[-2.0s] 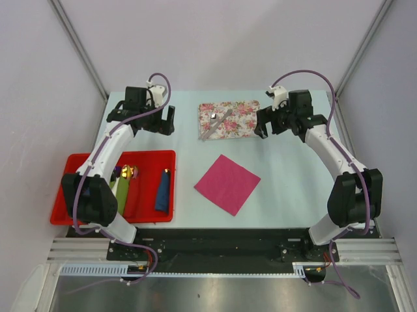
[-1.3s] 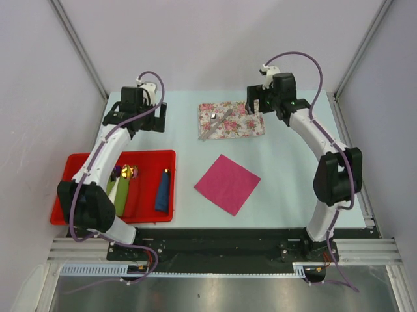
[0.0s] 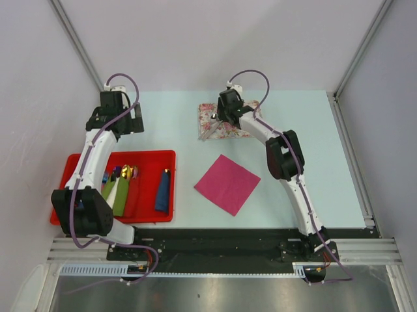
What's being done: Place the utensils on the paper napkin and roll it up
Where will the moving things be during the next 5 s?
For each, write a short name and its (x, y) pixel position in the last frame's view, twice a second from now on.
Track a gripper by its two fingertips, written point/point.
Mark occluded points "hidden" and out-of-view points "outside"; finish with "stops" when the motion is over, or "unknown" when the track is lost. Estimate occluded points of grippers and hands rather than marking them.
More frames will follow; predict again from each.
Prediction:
silver table knife: (216, 125) (216, 125) (216, 125) (216, 125) (216, 125) (216, 125) (219, 126) (222, 128) (224, 127) (225, 128) (231, 124)
small silver spoon: (210, 126) (210, 126) (210, 126) (210, 126) (210, 126) (210, 126) (213, 129) (216, 131) stops
robot's right gripper: (221, 116)/(233, 117) (219, 119)/(229, 120) (220, 119)/(228, 121) (221, 120)/(228, 121) (221, 122)/(226, 122) (221, 122)/(224, 122) (225, 122)/(228, 123) (225, 124)/(229, 125) (223, 126)/(227, 126) (225, 125)/(225, 125) (233, 122)/(233, 122)

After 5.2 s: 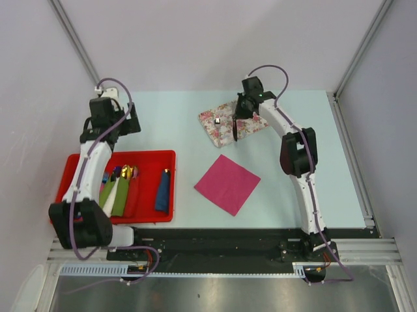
silver table knife: (235, 121) (231, 128) (226, 140) (220, 155) (220, 154) (204, 134) (194, 118) (190, 112) (193, 116) (205, 127) (222, 151)
robot's left gripper: (114, 128)/(137, 124) (141, 108)/(160, 120) (191, 124)/(196, 148) (203, 138)/(202, 157) (205, 150)/(205, 150) (201, 140)/(201, 140) (196, 125)/(196, 125) (199, 128)/(199, 128) (201, 133)/(201, 133) (195, 135)/(205, 135) (169, 136)/(188, 139)
robot's right gripper: (235, 118)/(235, 118) (236, 108)/(236, 108) (215, 133)/(215, 133) (210, 151)/(210, 151) (208, 153)/(208, 153) (234, 88)/(242, 87) (231, 104)/(242, 106) (199, 116)/(208, 117) (190, 124)/(197, 124) (193, 126)/(193, 126) (229, 169)/(229, 169)

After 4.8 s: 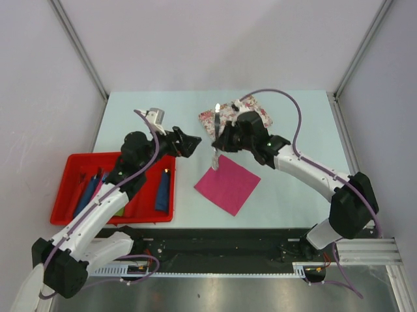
silver table knife: (216, 136) (227, 165) (228, 170) (230, 173) (230, 172) (231, 165) (229, 158) (228, 164) (227, 170) stops
small silver spoon: (218, 131) (218, 131) (218, 131) (218, 131) (218, 131) (217, 128) (216, 122) stops
robot's left gripper: (182, 134)/(200, 137) (169, 141)/(187, 145) (169, 144)/(188, 148) stops
robot's right gripper: (214, 144)/(214, 144) (228, 171)/(228, 171) (227, 173)/(227, 173) (230, 179)/(230, 179) (231, 176)/(231, 176) (231, 170)/(231, 170) (229, 162)/(229, 162) (227, 169)/(227, 169) (228, 174)/(228, 174) stops

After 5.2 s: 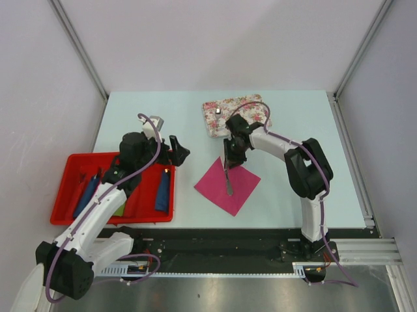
small silver spoon: (216, 122) (216, 122) (216, 122) (216, 122) (216, 122) (216, 122) (216, 121) (218, 120) (222, 119) (226, 118) (235, 141)
robot's left gripper: (170, 147)/(189, 151) (166, 142)/(185, 143) (161, 141)/(180, 141) (159, 141)/(178, 141) (159, 141)/(177, 141) (159, 141)/(177, 140) (159, 140)/(177, 139) (158, 139)/(177, 139) (158, 139)/(176, 139) (155, 131)/(174, 131) (156, 136)/(175, 138)
robot's right gripper: (226, 167)/(230, 167) (218, 113)/(223, 113) (215, 126)/(219, 126) (216, 126)/(220, 126) (217, 123)/(221, 123) (217, 117)/(222, 117) (215, 119)/(219, 119) (217, 121)/(220, 120) (222, 119)/(222, 119) (225, 115)/(225, 115) (236, 147)/(236, 147)

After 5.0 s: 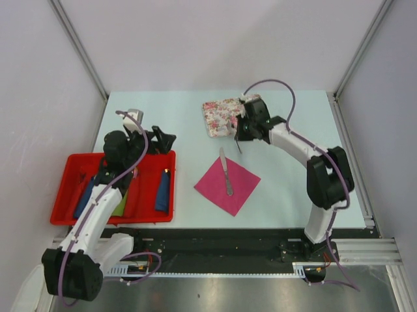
small silver spoon: (235, 138) (235, 172) (232, 172) (230, 173) (230, 173) (230, 173) stops
robot's left gripper: (155, 133)/(174, 135) (162, 147)/(180, 151) (163, 152)/(180, 157) (164, 154)/(181, 160) (196, 177)/(204, 194) (234, 209)/(233, 221) (239, 212)/(237, 219) (236, 216)/(236, 216) (231, 213)/(231, 213) (233, 190)/(233, 190) (230, 182)/(230, 182)
robot's right gripper: (236, 138)/(236, 138) (235, 173)/(235, 173) (232, 171)/(232, 171) (229, 174)/(231, 174) (230, 166)/(234, 166) (249, 175)/(252, 176) (257, 170)/(261, 171) (257, 170)/(260, 171) (256, 171)/(259, 172) (253, 173)/(255, 173) (244, 181)/(246, 182)

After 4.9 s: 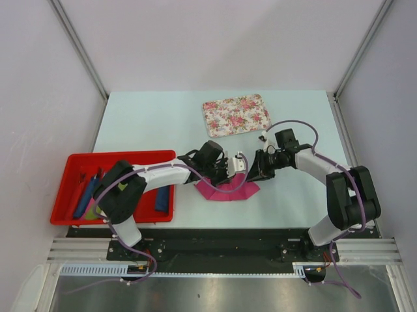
robot's left gripper: (230, 182)/(230, 182) (230, 183)/(230, 183) (231, 183)/(231, 184) (221, 181)/(225, 189) (218, 194)/(218, 194) (218, 195)/(218, 195) (216, 193)/(217, 195) (215, 189)/(217, 191) (224, 195)/(225, 195) stops
robot's right gripper: (245, 179)/(247, 180) (240, 191)/(243, 192) (241, 197)/(243, 197) (241, 197)/(243, 198) (242, 197)/(243, 198) (236, 188)/(238, 188) (236, 198)/(238, 198) (236, 198)/(237, 198) (235, 194)/(236, 194) (233, 193)/(234, 194) (235, 189)/(239, 190)

